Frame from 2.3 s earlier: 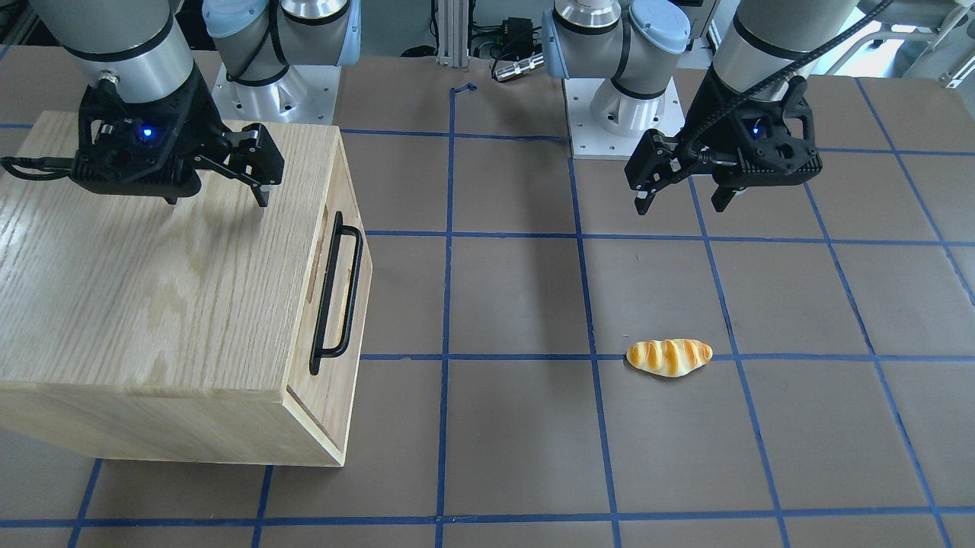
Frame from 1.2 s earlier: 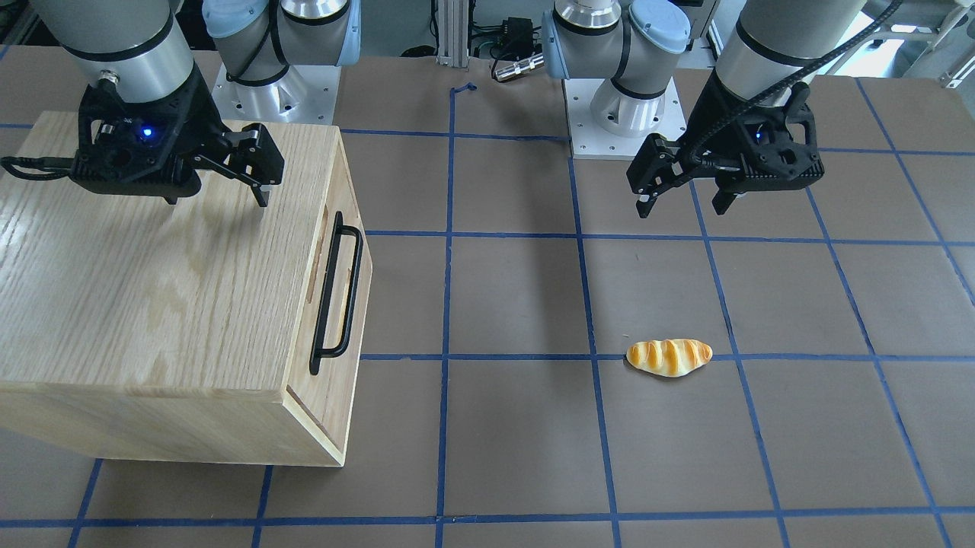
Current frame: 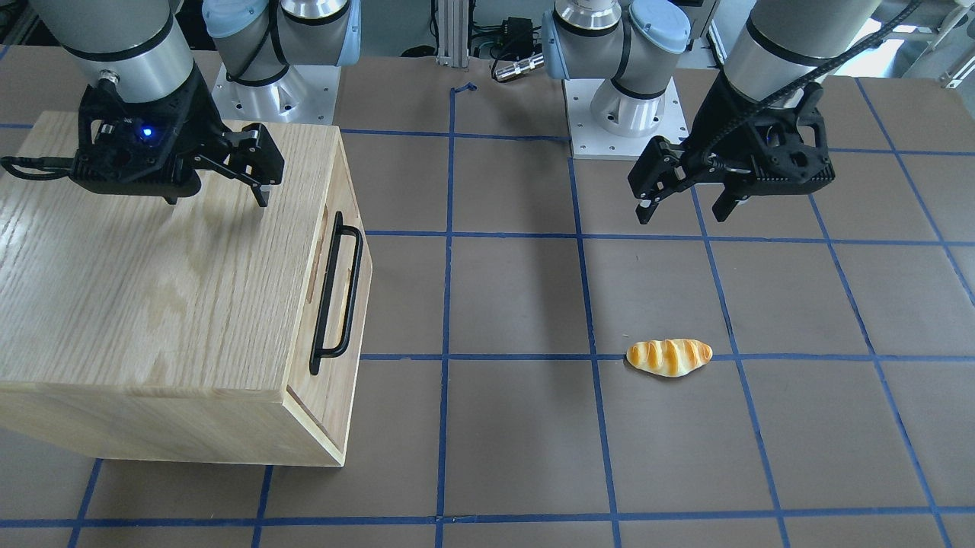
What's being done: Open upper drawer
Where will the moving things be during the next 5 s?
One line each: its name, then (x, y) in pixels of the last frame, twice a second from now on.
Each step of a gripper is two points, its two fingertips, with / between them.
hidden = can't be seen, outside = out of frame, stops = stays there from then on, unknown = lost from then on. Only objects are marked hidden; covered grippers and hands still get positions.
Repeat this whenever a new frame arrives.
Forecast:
wooden upper drawer with black handle: (192, 279) (192, 279) (192, 279) (192, 279) (192, 279) (192, 279) (192, 279) (194, 279) (199, 279) (204, 279) (215, 279)
robot's left gripper: (713, 218)/(643, 221) (633, 228)/(563, 226) (539, 249)/(468, 242) (479, 269)/(407, 258) (446, 271)/(376, 267) (429, 278)/(359, 277) (413, 282)/(343, 281) (411, 286)/(342, 285) (417, 291)/(348, 291) (429, 294)/(359, 297) (439, 297)/(370, 301)

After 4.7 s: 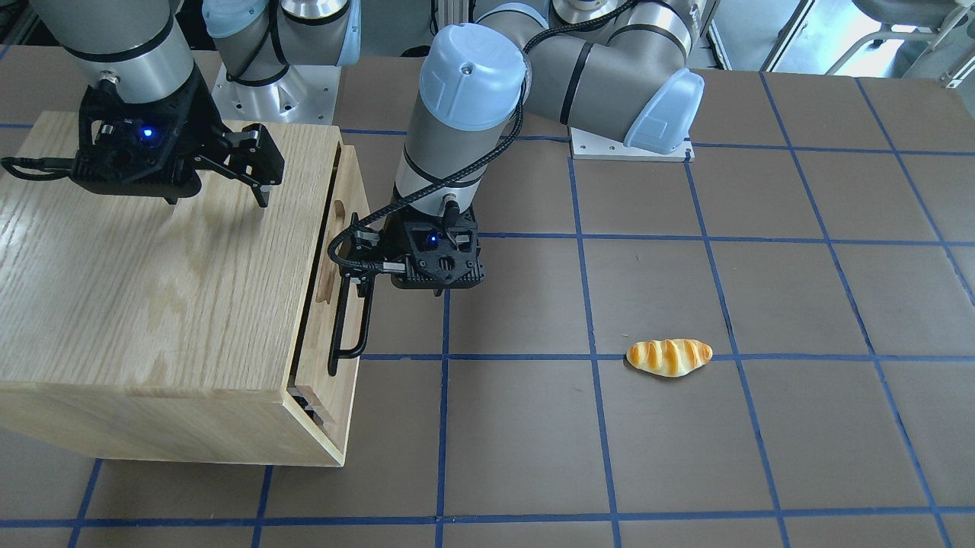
wooden upper drawer with black handle: (206, 279) (219, 279) (233, 280) (253, 280) (271, 280) (288, 281) (306, 281) (317, 282) (322, 283) stops
robot's left gripper: (431, 294)/(362, 296) (441, 299)/(372, 303) (459, 306)/(389, 310) (473, 313)/(404, 318) (493, 322)/(424, 328) (512, 328)/(442, 332) (533, 331)/(463, 333) (546, 329)/(476, 331) (554, 331)/(484, 332) (563, 315)/(492, 316) (649, 272)/(575, 281)

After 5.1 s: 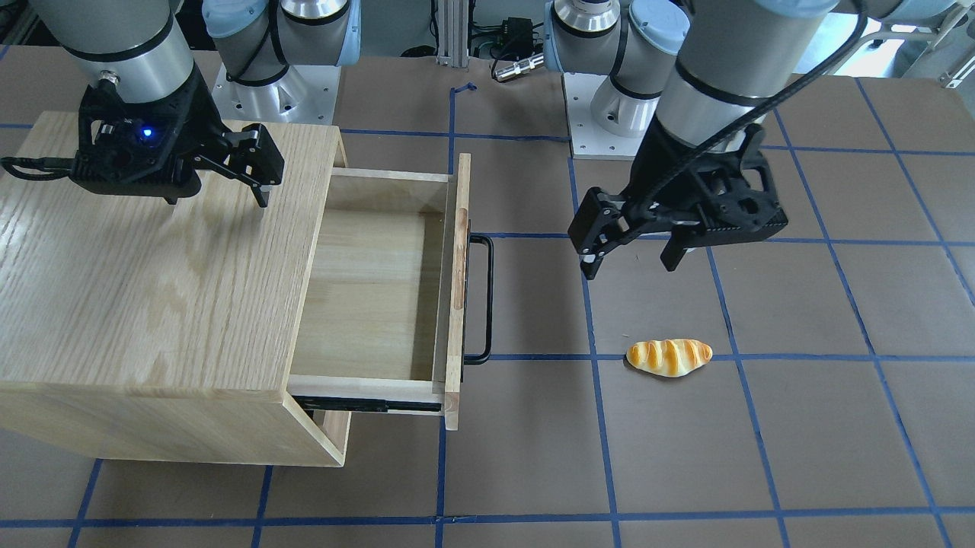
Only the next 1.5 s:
robot's left gripper: (661, 267)/(587, 277) (730, 238)/(658, 248) (771, 228)/(697, 235) (745, 216)/(670, 220)

